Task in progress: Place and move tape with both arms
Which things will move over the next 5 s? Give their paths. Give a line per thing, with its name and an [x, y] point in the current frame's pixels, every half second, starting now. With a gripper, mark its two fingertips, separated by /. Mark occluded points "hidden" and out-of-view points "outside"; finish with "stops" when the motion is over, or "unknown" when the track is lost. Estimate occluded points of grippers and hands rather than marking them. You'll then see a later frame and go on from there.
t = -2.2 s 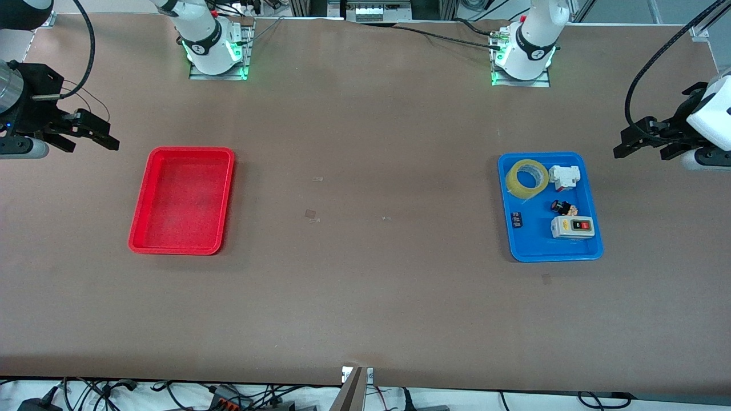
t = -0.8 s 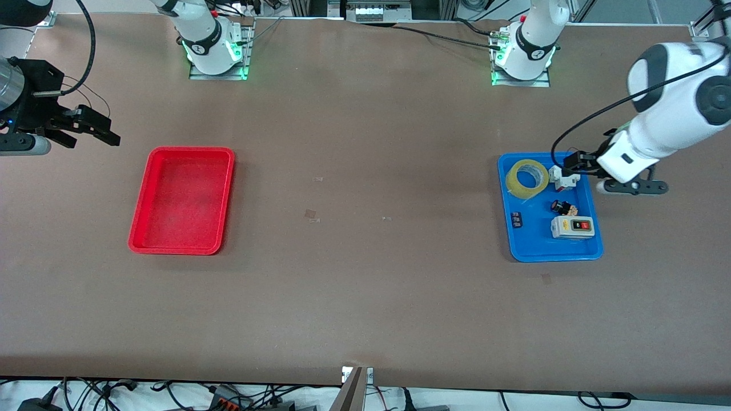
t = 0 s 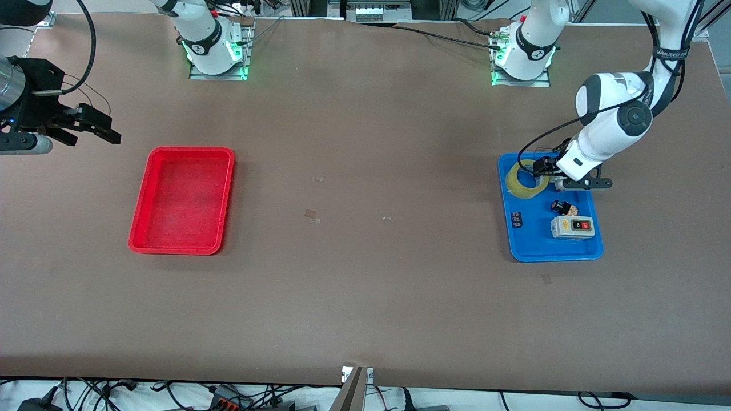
yellow tape roll: [527, 178] [527, 178] [530, 179] [480, 183] [392, 188] [345, 184] stops
robot's left gripper: [538, 173]/[567, 172] [536, 176]/[559, 172] [544, 175]/[550, 174] [510, 181]/[517, 179] [399, 178]/[405, 175] [355, 174]/[360, 171] [360, 188]/[384, 171] [449, 199]/[477, 177] [517, 178]/[552, 162] [592, 138]/[635, 136] [625, 137]/[673, 142]
robot's right gripper: [69, 138]/[112, 138] [69, 138]/[112, 137] [69, 135]/[113, 134] [92, 138]/[134, 135] [98, 141]/[139, 138] [98, 141]/[139, 138] [105, 148]/[145, 144] [169, 176]/[204, 168] [263, 180]/[296, 174] [307, 181]/[338, 178] [311, 185]/[340, 182]

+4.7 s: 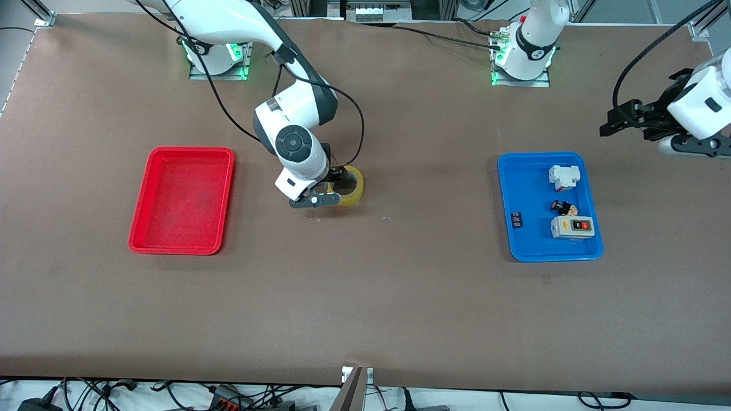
yellow tape roll: [344, 185] [344, 185] [342, 189] [312, 198] [232, 205] [180, 199] [182, 195] stops
robot's left gripper: [607, 130]/[650, 134] [630, 144]/[679, 149] [636, 141]/[685, 146] [630, 140]/[677, 145] [629, 138]/[675, 142] stops
robot's right gripper: [306, 184]/[337, 181] [313, 184]/[342, 182] [323, 187]/[332, 186] [305, 198]/[313, 198] [202, 209]/[210, 210] [155, 196]/[162, 196] [162, 195]/[169, 195] [156, 194]/[175, 194] [101, 192]/[139, 192] [60, 180]/[105, 180] [61, 185]/[104, 184]

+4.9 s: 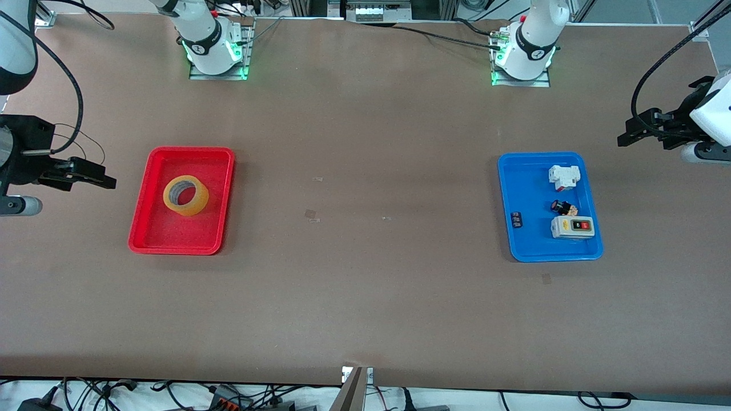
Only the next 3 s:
robot's right gripper: [64, 183]/[107, 183] [51, 183]/[96, 183] [69, 159]/[111, 158] [69, 152]/[111, 152] [66, 149]/[109, 149] [55, 147]/[98, 148] [58, 145]/[102, 145]

